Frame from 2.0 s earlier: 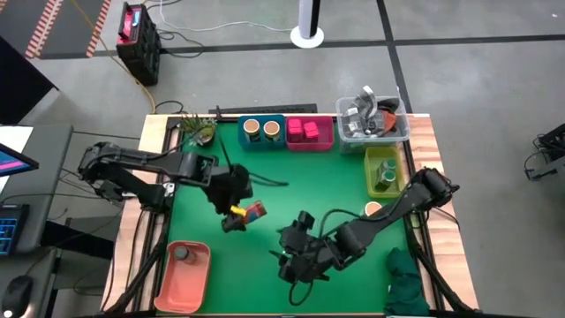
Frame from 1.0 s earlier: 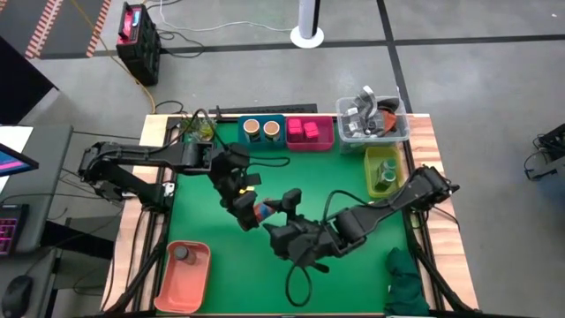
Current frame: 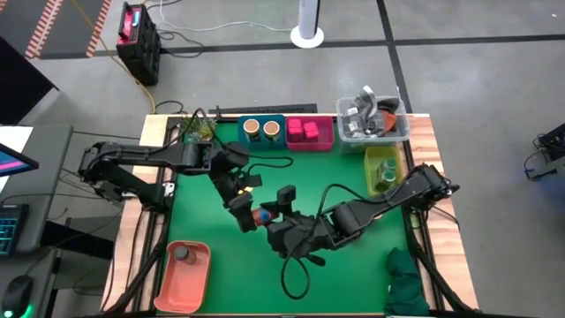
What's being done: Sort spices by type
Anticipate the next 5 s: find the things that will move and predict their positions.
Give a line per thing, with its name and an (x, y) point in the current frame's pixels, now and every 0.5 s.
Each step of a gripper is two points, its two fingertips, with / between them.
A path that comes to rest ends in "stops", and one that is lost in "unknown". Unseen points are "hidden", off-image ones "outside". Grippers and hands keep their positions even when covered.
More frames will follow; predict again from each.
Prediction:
red spice bottle with black cap: (261, 216) (263, 222) (267, 204) (262, 188) (259, 177) (250, 187) (230, 215) (209, 242) (197, 256) stops
robot's left gripper: (251, 229)/(254, 230) (262, 205)/(263, 215) (256, 150)/(257, 165) (258, 155)/(254, 174) (261, 155)/(260, 175) (261, 158)/(260, 172) (258, 167)/(255, 180) (236, 225)/(229, 240) (214, 261)/(208, 276) (208, 257)/(204, 271) (207, 248)/(205, 262)
robot's right gripper: (262, 221)/(261, 204) (267, 229)/(271, 212) (265, 213)/(276, 201) (256, 188)/(269, 177) (252, 185)/(265, 174) (252, 185)/(266, 173) (249, 203)/(266, 181) (290, 211)/(307, 190) (296, 220)/(313, 201) (295, 223)/(312, 205) (295, 223)/(312, 206)

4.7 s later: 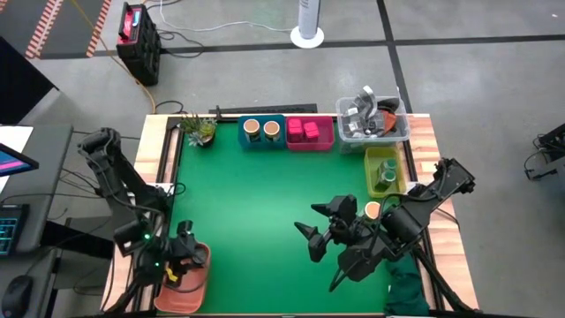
red spice bottle with black cap: (194, 258) (193, 259) (191, 263) (189, 268) (189, 278) (189, 285) stops
robot's left gripper: (206, 252)/(204, 267) (207, 252)/(204, 266) (206, 256)/(203, 270) (201, 267)/(196, 281) (202, 279)/(195, 293) (202, 284)/(195, 298) (199, 283)/(190, 299) (196, 284)/(186, 301) (194, 275)/(184, 293) (207, 248)/(202, 264) (208, 241)/(204, 254)
robot's right gripper: (295, 223)/(312, 205) (294, 223)/(311, 206) (293, 222)/(310, 205) (292, 220)/(309, 204) (292, 221)/(309, 204) (292, 221)/(308, 204) (292, 221)/(308, 204) (292, 221)/(308, 204) (317, 226)/(337, 214) (336, 243)/(349, 222) (353, 244)/(356, 218)

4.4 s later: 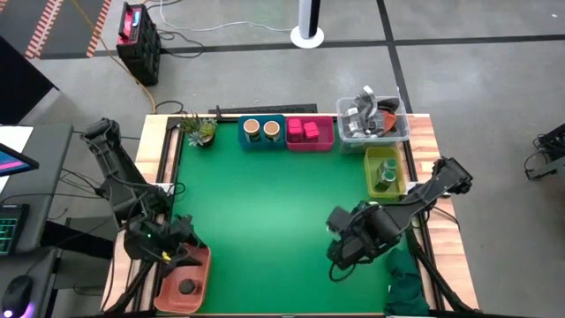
robot's left gripper: (207, 249)/(202, 265) (208, 241)/(204, 255) (207, 240)/(204, 253) (205, 239)/(203, 252) (205, 239)/(203, 252) (207, 231)/(206, 244) (222, 218)/(222, 233) (238, 236)/(237, 251) (237, 234)/(235, 249) stops
robot's right gripper: (334, 240)/(349, 220) (352, 244)/(355, 218) (356, 243)/(354, 216) (360, 245)/(357, 219) (360, 243)/(357, 222) (339, 241)/(341, 228) (318, 223)/(320, 217) (336, 231)/(340, 221) (340, 243)/(350, 223) (338, 244)/(346, 229) (334, 240)/(338, 234)

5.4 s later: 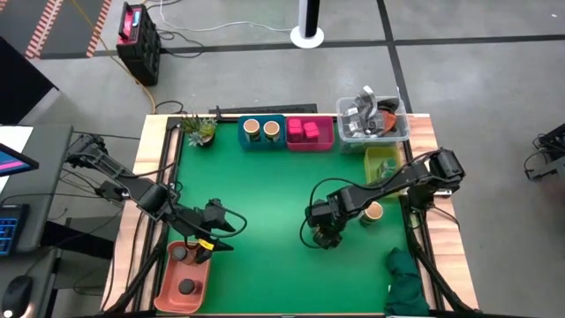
yellow-green spice bottle with black cap: hidden hidden hidden hidden (297, 232) (273, 227) (266, 223) (264, 218) (262, 217) stops
robot's left gripper: (235, 232)/(233, 248) (234, 235)/(232, 250) (234, 235)/(232, 250) (234, 235)/(232, 250) (243, 222)/(240, 241) (251, 215)/(246, 233) (261, 213)/(256, 225) (265, 210)/(262, 222) stops
robot's right gripper: (328, 236)/(332, 230) (337, 238)/(346, 224) (337, 243)/(346, 227) (337, 238)/(341, 227) (317, 246)/(323, 237) (275, 240)/(285, 239) (267, 235)/(277, 238) (266, 232)/(276, 235) stops

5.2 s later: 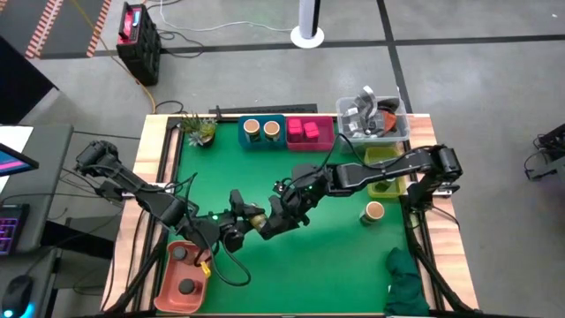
yellow-green spice bottle with black cap: (259, 221) (250, 227) (241, 234) (232, 241) (231, 230) (231, 227) (231, 224) (237, 211) (241, 202) (243, 201) (247, 203)
robot's left gripper: (265, 212)/(263, 221) (261, 217)/(260, 228) (247, 226)/(246, 239) (238, 235)/(236, 249) (240, 224)/(237, 239) (241, 217)/(239, 232) (240, 219)/(237, 235) (245, 206)/(244, 222) (248, 198)/(247, 214) (248, 195)/(248, 216) (246, 186)/(246, 211)
robot's right gripper: (262, 232)/(272, 235) (275, 219)/(284, 219) (281, 216)/(287, 201) (251, 241)/(256, 221) (243, 242)/(248, 221) (239, 235)/(245, 211) (239, 232)/(243, 203) (232, 224)/(238, 187) (230, 211)/(234, 186) (232, 208)/(235, 188) (237, 210)/(240, 191)

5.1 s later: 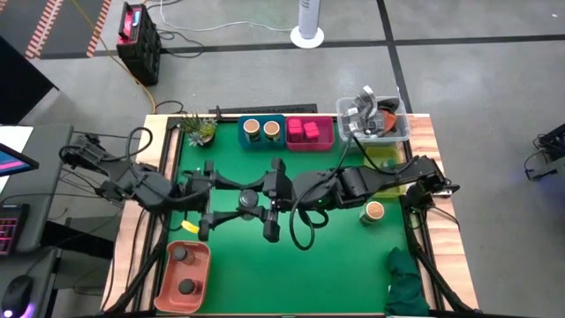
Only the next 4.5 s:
yellow-green spice bottle with black cap: (248, 203) (246, 210) (244, 213) (242, 216) (238, 220) (217, 238) (199, 250) (196, 249) (198, 253) (198, 255)
robot's left gripper: (245, 187)/(245, 212) (254, 200)/(253, 224) (254, 203)/(252, 226) (253, 210)/(252, 225) (248, 212)/(246, 227) (227, 237)/(224, 252) (206, 249)/(204, 265) (204, 245)/(204, 258) (207, 253)/(205, 266) (207, 252)/(204, 265)
robot's right gripper: (237, 210)/(241, 191) (236, 216)/(239, 198) (233, 223)/(236, 204) (231, 226)/(234, 207) (233, 220)/(238, 196) (258, 237)/(263, 213) (265, 249)/(274, 226) (253, 254)/(264, 232) stops

